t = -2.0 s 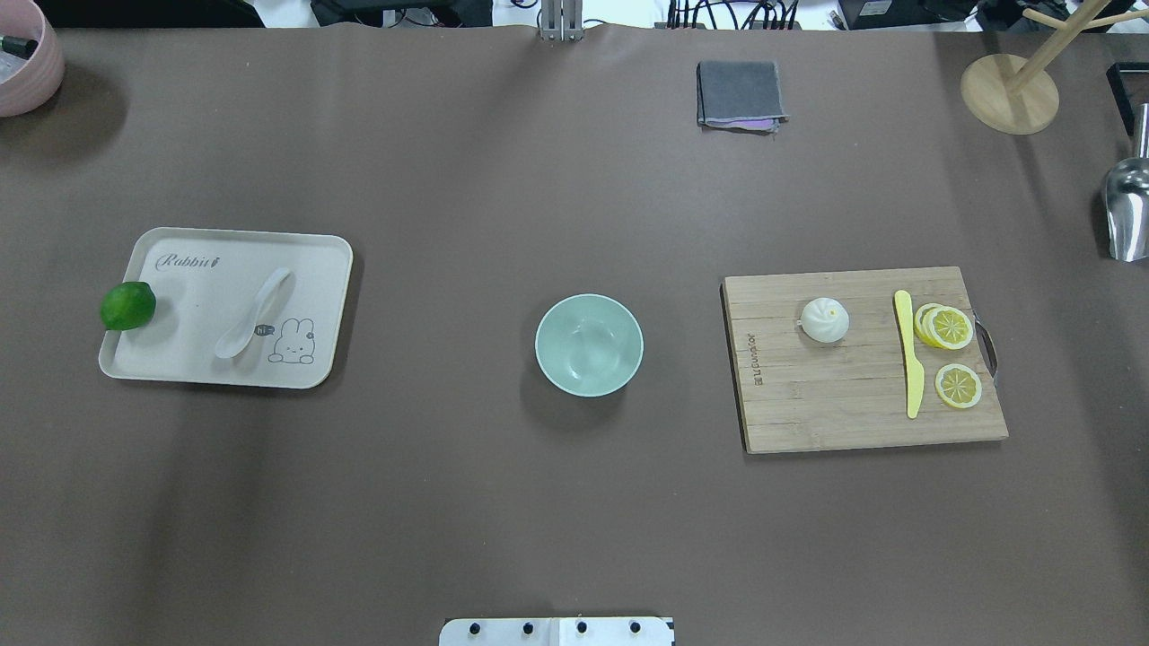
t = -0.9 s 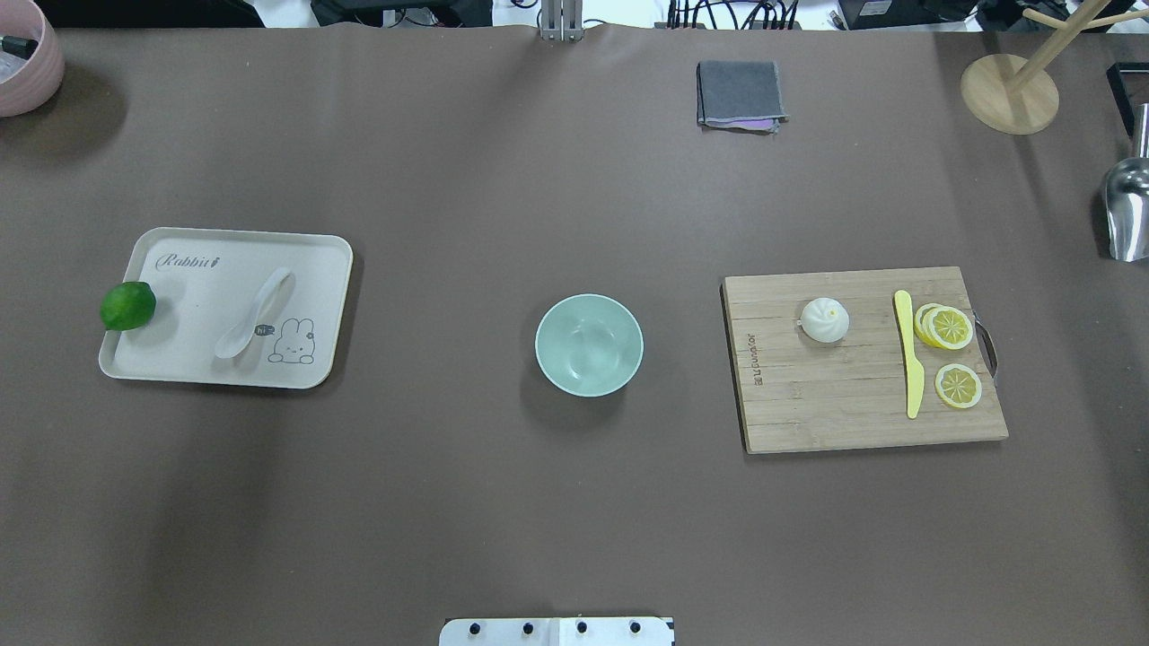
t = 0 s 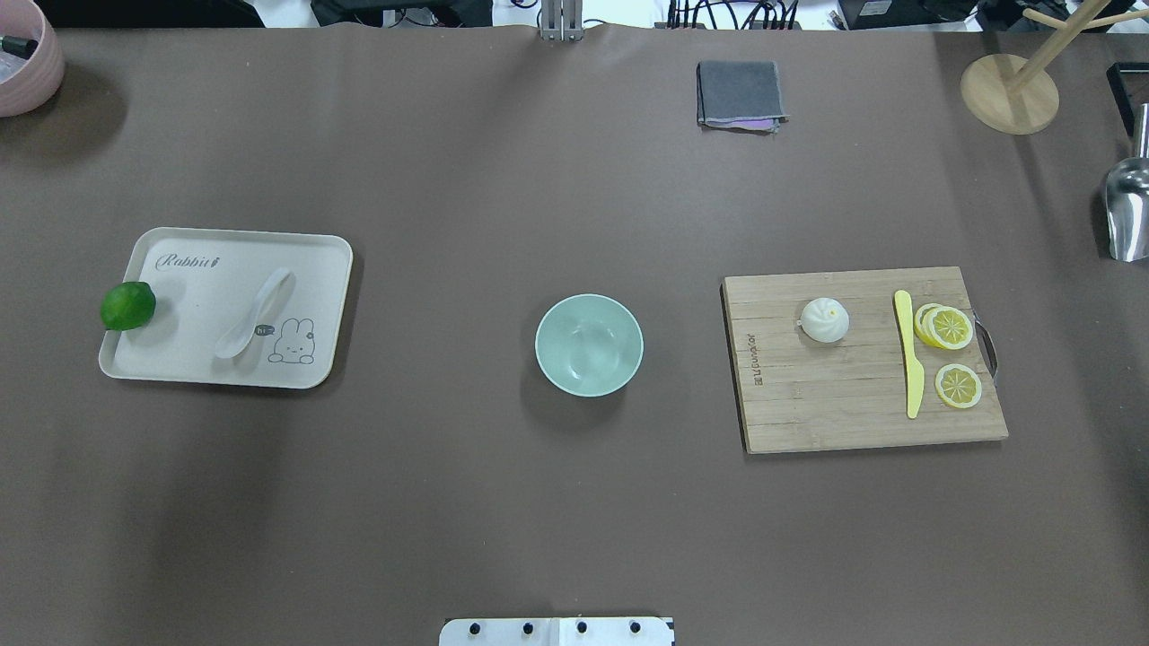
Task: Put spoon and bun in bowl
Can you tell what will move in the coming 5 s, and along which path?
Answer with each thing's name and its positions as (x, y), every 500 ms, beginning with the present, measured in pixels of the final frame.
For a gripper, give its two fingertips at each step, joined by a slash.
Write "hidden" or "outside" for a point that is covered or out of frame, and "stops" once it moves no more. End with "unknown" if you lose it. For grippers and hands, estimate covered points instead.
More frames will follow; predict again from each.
white ceramic spoon: (251, 318) (251, 318) (251, 318) (251, 318) (251, 318) (251, 318) (251, 318) (251, 318) (307, 303) (414, 305) (513, 310)
robot's left gripper: outside outside outside/(45, 254) (159, 251)/(207, 269) (235, 274)/(275, 292) (243, 290)/(277, 307) (250, 296)/(275, 309) (260, 303)/(271, 308) (308, 290)/(318, 294) (419, 290)/(430, 292) (516, 292)/(529, 293)
robot's right gripper: outside outside outside (1122, 256)/outside (1065, 253)/(1116, 247) (1053, 253)/(1104, 247) (1054, 255)/(1104, 249) (1053, 257)/(1104, 251) (996, 259)/(1050, 254) (880, 294)/(938, 290) (824, 322)/(882, 315)

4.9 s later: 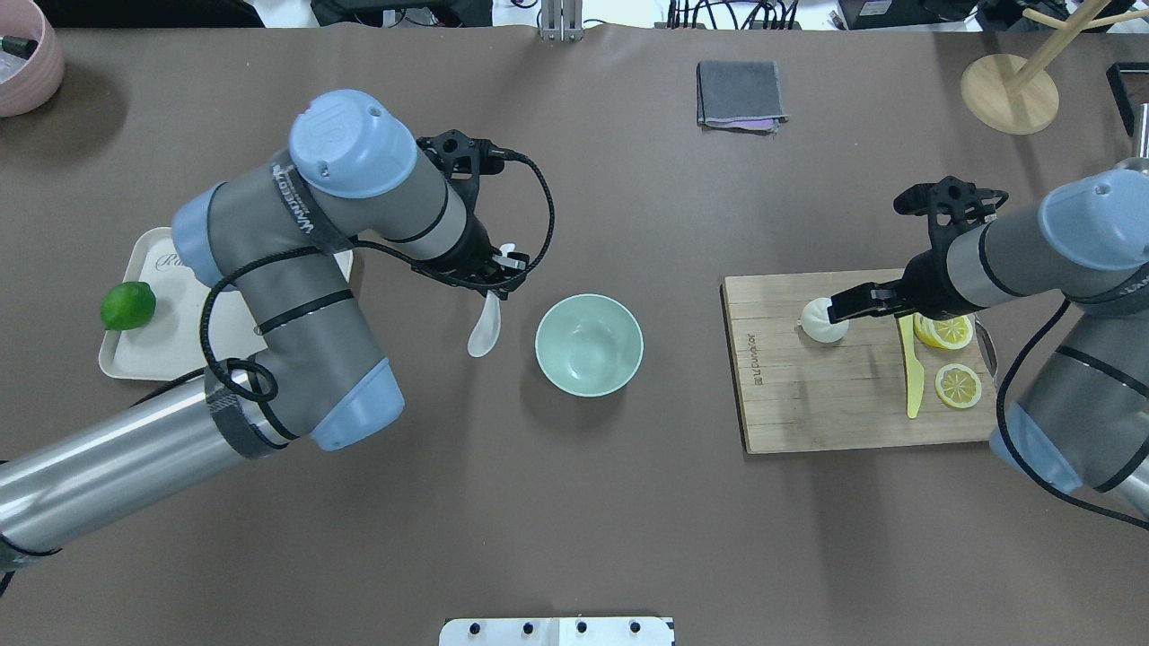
white ceramic spoon: (490, 307) (569, 316) (594, 328) stops
white steamed bun: (824, 319) (824, 319) (824, 319) (824, 319) (786, 301) (748, 286) (637, 327) (566, 356) stops
robot's left gripper: (491, 292)/(503, 293) (571, 296)/(583, 296) (594, 312)/(606, 312) (590, 315)/(619, 315) (526, 295)/(595, 294) (382, 261)/(448, 269) (306, 236)/(369, 248) (296, 232)/(359, 243) (234, 218)/(299, 228) (20, 198)/(88, 222) outside
robot's right gripper: (834, 316)/(893, 310) (814, 333)/(870, 326) (815, 338)/(855, 333) (828, 340)/(833, 340) (808, 331)/(813, 330) (717, 302)/(720, 301) (603, 334)/(606, 333) (580, 350)/(617, 339) (654, 332)/(719, 316) (868, 273)/(930, 258) (1120, 255)/outside

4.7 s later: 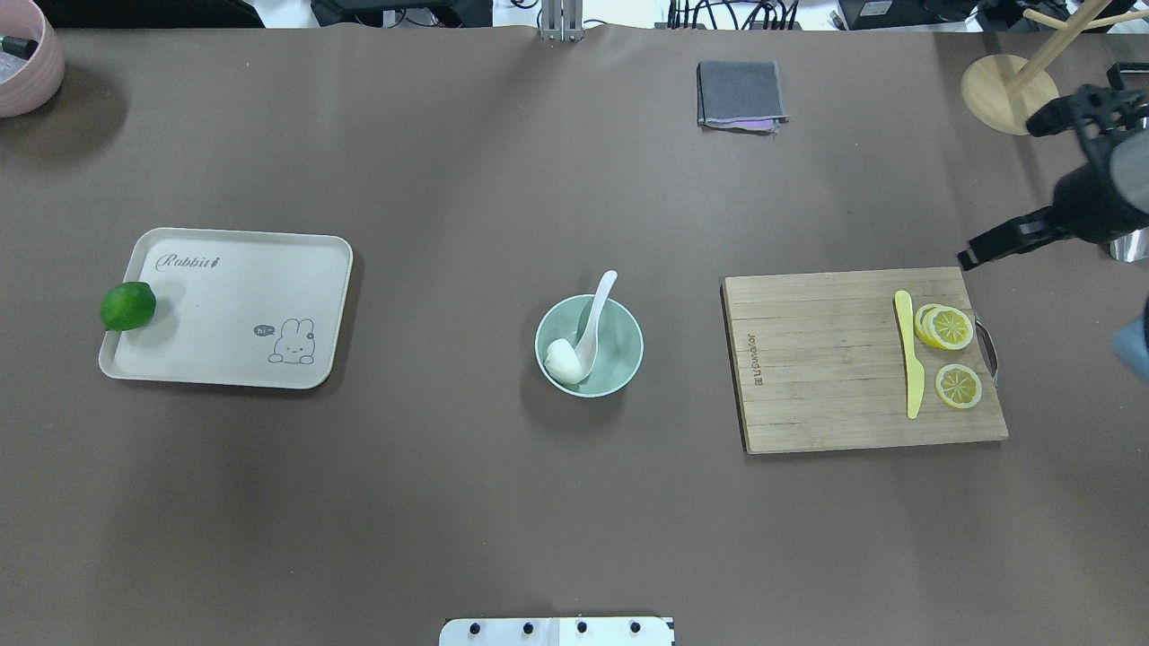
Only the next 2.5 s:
robot's right gripper: (983, 261)/(1041, 243) outside outside outside outside outside

